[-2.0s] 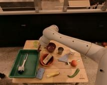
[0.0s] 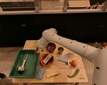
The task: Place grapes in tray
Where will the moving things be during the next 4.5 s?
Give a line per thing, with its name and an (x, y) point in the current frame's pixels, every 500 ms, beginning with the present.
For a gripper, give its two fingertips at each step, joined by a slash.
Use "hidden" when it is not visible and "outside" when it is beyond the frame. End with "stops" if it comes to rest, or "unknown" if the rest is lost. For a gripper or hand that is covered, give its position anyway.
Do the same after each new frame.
bunch of dark red grapes: (37, 51) (36, 52) (36, 53) (33, 54) (31, 55) (30, 57) (29, 58) (29, 59) (28, 60) (29, 63)
robot's right gripper: (37, 52)/(36, 51) (36, 53)/(36, 52) (36, 54)/(35, 53) (33, 54)/(32, 54) (30, 56)/(30, 56) (29, 58)/(28, 58) (28, 60)/(27, 59) (28, 61)/(27, 61) (31, 62)/(24, 60) (33, 62)/(21, 59)

